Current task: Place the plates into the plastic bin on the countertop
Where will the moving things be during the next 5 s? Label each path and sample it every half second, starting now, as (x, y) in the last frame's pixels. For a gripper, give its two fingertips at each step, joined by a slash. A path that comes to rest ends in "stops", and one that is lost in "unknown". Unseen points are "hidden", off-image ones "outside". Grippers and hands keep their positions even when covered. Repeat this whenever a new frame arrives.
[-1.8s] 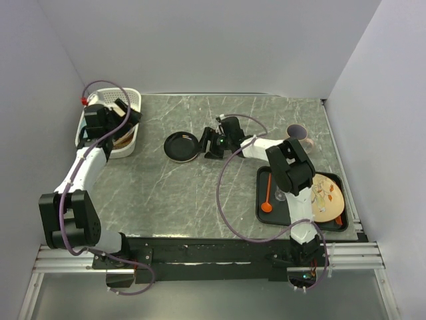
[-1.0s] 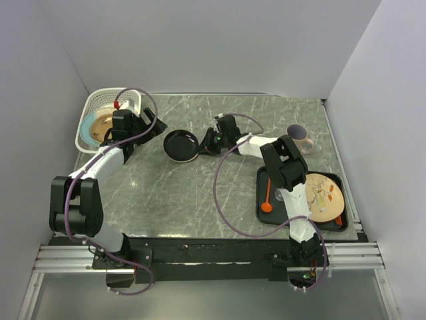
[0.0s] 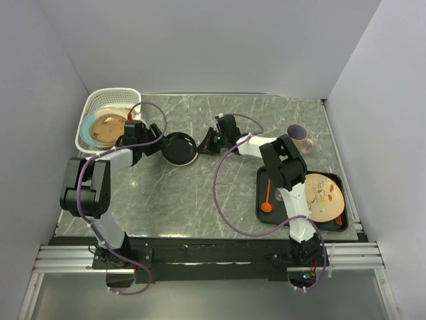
black plate: (180, 148) (181, 147) (182, 146) (183, 147) (186, 148) (184, 145) (173, 134) (154, 129) (131, 126) (118, 123) (113, 121)
robot's left gripper: (160, 147)/(170, 142) (166, 147)/(171, 144) (168, 146)/(169, 146) (169, 147)/(169, 147) (171, 148)/(171, 148) (171, 145)/(171, 145) (164, 135)/(164, 135) (121, 128)/(121, 128) (107, 129)/(107, 129) (106, 132)/(106, 132) (102, 130)/(102, 130)
robot's right gripper: (197, 152)/(197, 152) (198, 151)/(198, 151) (199, 150)/(199, 150) (198, 150)/(201, 152) (193, 147)/(206, 152) (198, 151)/(212, 157) (201, 151)/(216, 156) (194, 152)/(210, 155) (197, 158)/(213, 161) stops

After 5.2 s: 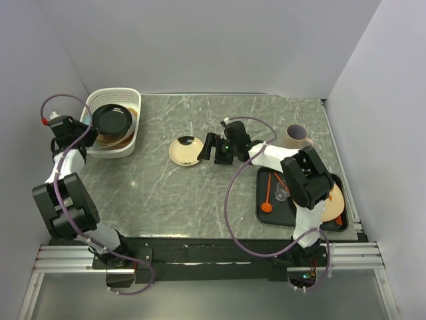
black plate: (112, 120) (110, 124) (108, 128) (106, 130) stops
robot's left gripper: (99, 129)/(99, 129) (98, 133)/(98, 132) (91, 141)/(98, 124) (81, 141)/(90, 121) (108, 132)/(120, 117) (154, 142)/(169, 133) (167, 155)/(179, 148) (170, 155)/(180, 149) (174, 153)/(178, 150) (178, 151)/(178, 151) (177, 150)/(177, 150)

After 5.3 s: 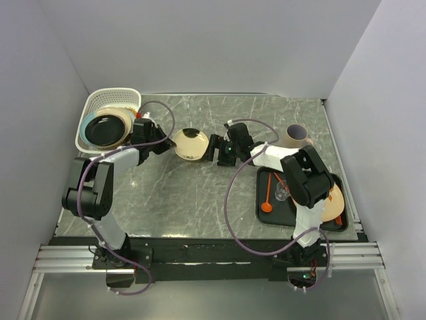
cream plate with dark patch: (190, 144) (180, 137) (152, 129) (138, 131) (124, 130) (112, 128) (107, 127) (105, 129) stops
robot's left gripper: (175, 144)/(175, 144) (163, 137)/(163, 137) (135, 133)/(135, 133) (121, 137)/(121, 137) (107, 137)/(107, 137) (96, 137)/(96, 137) (92, 137)/(92, 137) (92, 140)/(92, 140) (86, 145)/(93, 128) stops
robot's right gripper: (202, 159)/(217, 163) (199, 163)/(215, 166) (198, 164)/(214, 167) stops

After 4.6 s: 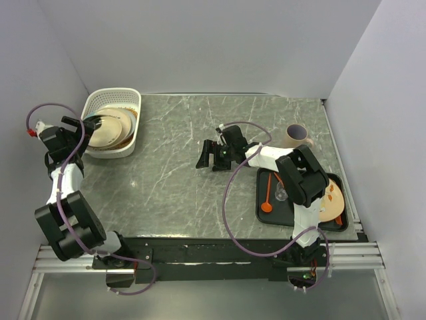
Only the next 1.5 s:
robot's left gripper: (84, 142)/(92, 123) (85, 144)/(94, 125) (113, 128)/(130, 116) (147, 137)/(168, 131)
robot's right gripper: (197, 166)/(212, 169) (197, 166)/(212, 169) (201, 164)/(217, 166) (218, 160)/(236, 161)

